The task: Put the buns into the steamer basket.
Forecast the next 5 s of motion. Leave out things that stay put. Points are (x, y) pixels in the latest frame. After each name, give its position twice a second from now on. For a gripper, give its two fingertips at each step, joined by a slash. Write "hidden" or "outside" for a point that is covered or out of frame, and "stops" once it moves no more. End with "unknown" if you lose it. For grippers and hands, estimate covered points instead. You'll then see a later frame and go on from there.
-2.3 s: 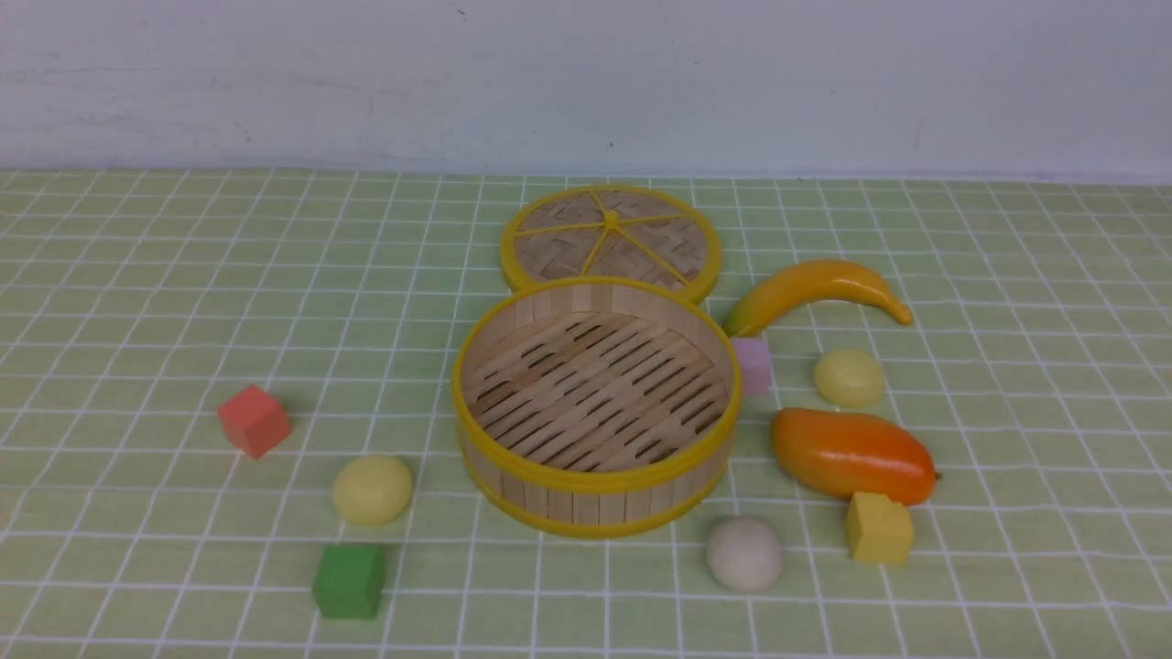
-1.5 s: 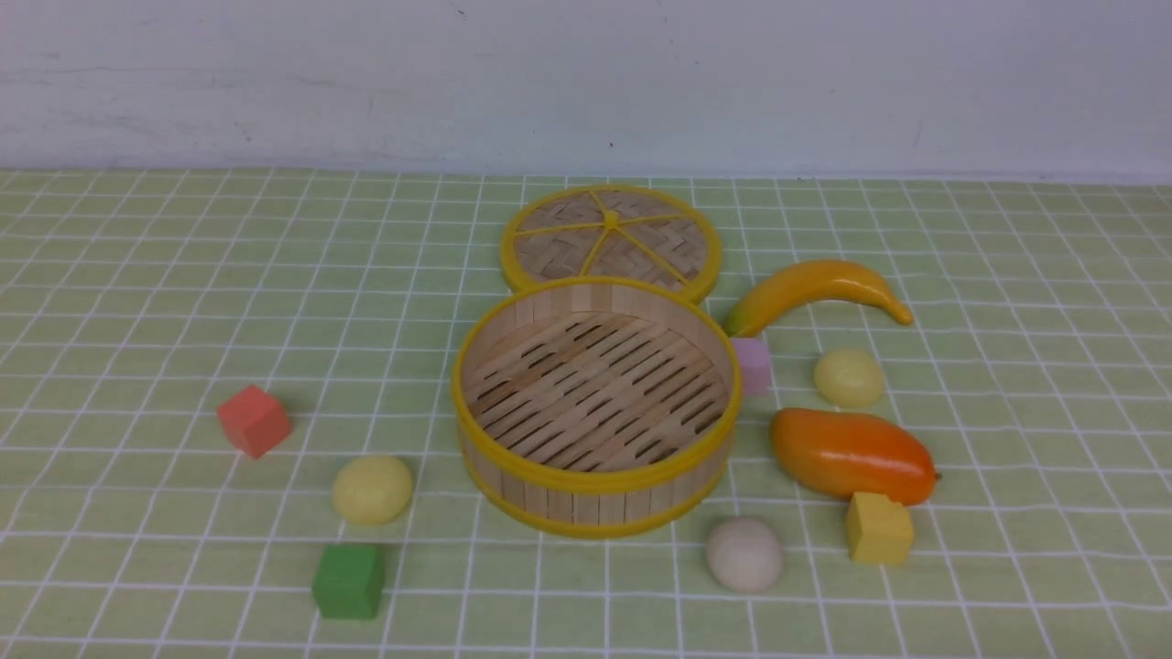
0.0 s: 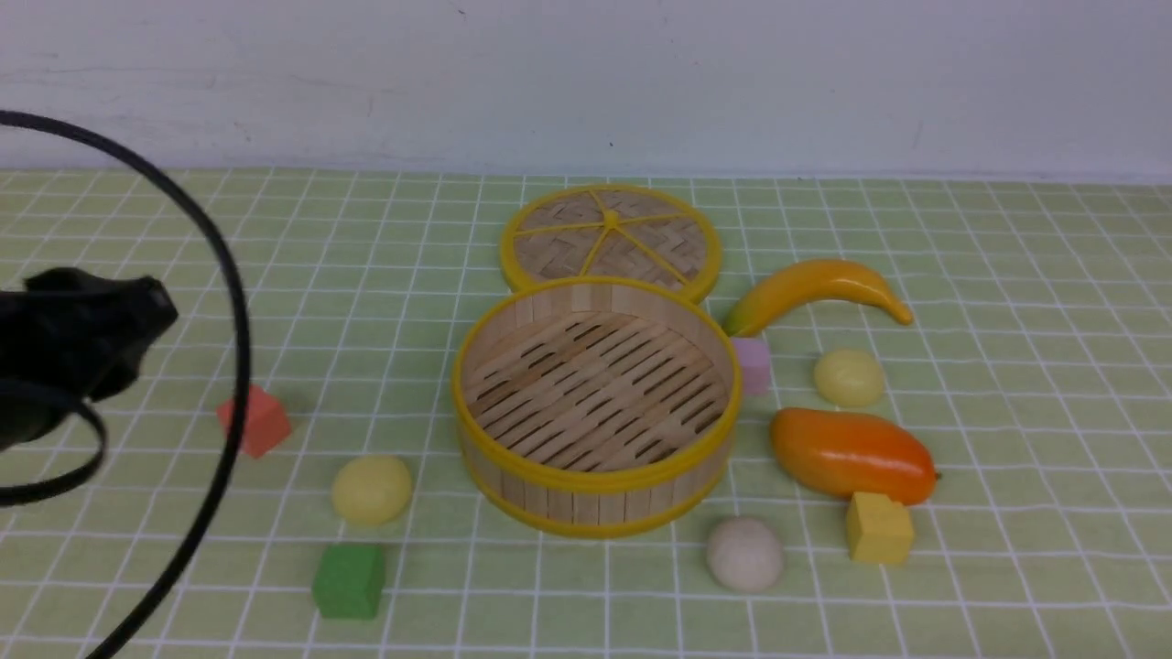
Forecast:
yellow bun: (372, 491) (372, 491) (372, 491) (378, 483) (416, 379) (480, 363) (528, 394) stops
robot's left gripper: (115, 289)/(154, 268) (250, 442)/(288, 427) (364, 444)/(399, 437) (382, 465)/(402, 461) (424, 347)/(424, 347) (506, 334)/(507, 333) (496, 356)/(522, 343) (403, 180)/(438, 172) (49, 30)/(53, 29) outside outside
robot's right gripper: outside outside outside outside outside outside outside outside outside (920, 310)/(958, 298) (781, 540)/(811, 525)

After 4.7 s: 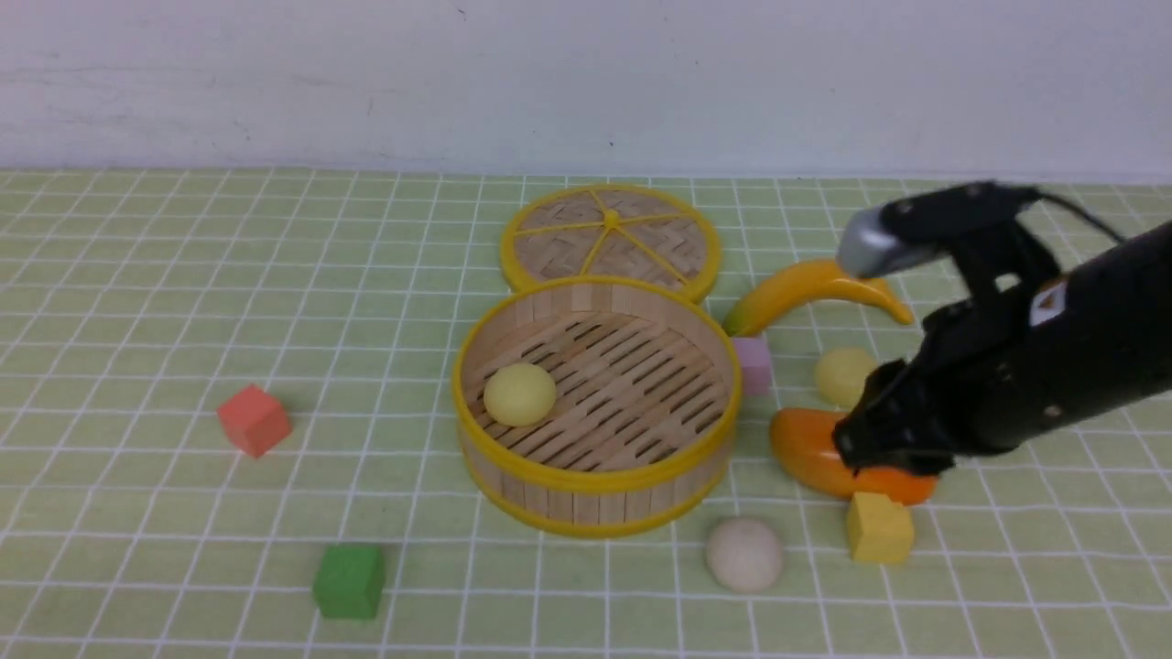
white bun: (744, 553) (744, 553) (744, 554) (749, 558) (753, 562) (732, 533) (694, 482) (656, 430) stops
robot's right gripper: (840, 445)/(873, 430) (753, 534)/(788, 517) (734, 527)/(771, 511) (716, 547)/(753, 534) (737, 548)/(741, 547) (720, 423)/(723, 422) (650, 405)/(655, 404) (638, 420)/(694, 406) (798, 287)/(867, 266) (840, 341)/(891, 333) (844, 358)/(852, 358)

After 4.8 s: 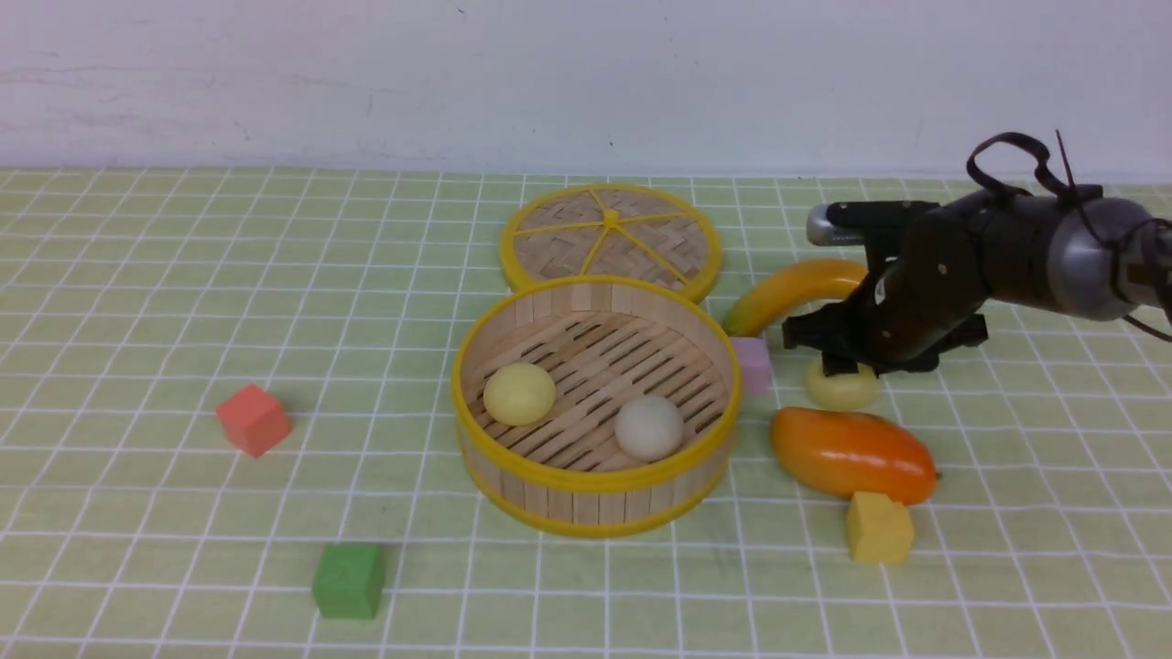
yellow bun: (842, 381) (858, 333) (694, 300) (687, 329) (681, 358) stops
robot's right gripper: (826, 365)/(871, 363) (856, 314)/(860, 314) (700, 274)/(704, 275) (656, 346)/(699, 353) (862, 250)/(963, 241) outside outside outside outside stops

